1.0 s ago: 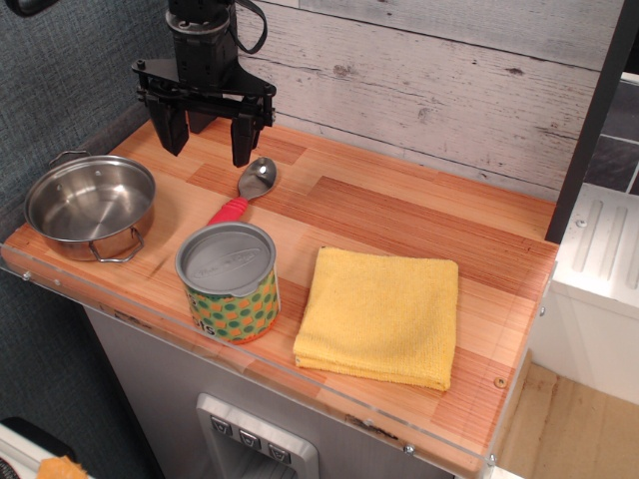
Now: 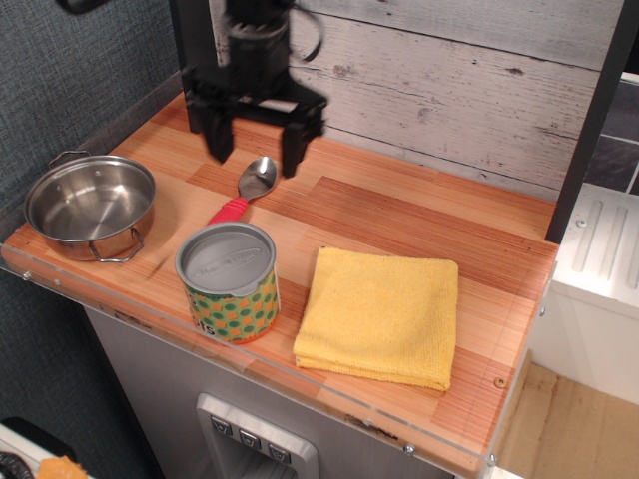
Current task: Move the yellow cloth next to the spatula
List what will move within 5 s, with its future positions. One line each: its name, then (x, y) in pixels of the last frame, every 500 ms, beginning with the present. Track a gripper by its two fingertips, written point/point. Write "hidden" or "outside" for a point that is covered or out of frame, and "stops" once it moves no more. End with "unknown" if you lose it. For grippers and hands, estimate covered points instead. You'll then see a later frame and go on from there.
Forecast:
yellow folded cloth: (380, 317) (380, 317) (380, 317) (380, 317) (379, 316) (385, 287) (394, 249) (391, 224) (377, 206) (368, 200) (357, 197)
black robot gripper: (222, 163)/(289, 177) (300, 195)/(362, 212) (378, 257)/(399, 263) (384, 310)/(396, 313) (386, 336)/(395, 338) (390, 310)/(399, 312) (394, 272)/(403, 274) (390, 245)/(399, 247) (373, 225)/(381, 228) (363, 218)/(372, 220) (347, 213)/(362, 219)

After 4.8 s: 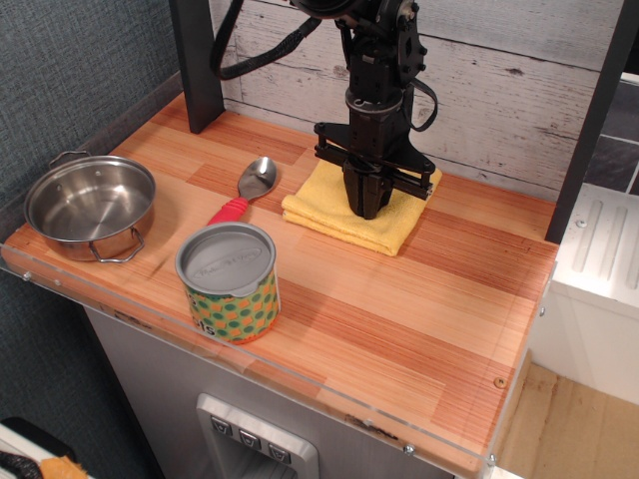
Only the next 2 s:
yellow folded cloth: (363, 198) (348, 196) (339, 196) stops
black robot gripper: (358, 216)/(367, 219) (331, 209)/(354, 219) (308, 197)/(344, 212) (291, 176)/(339, 194) (275, 155)/(334, 177)

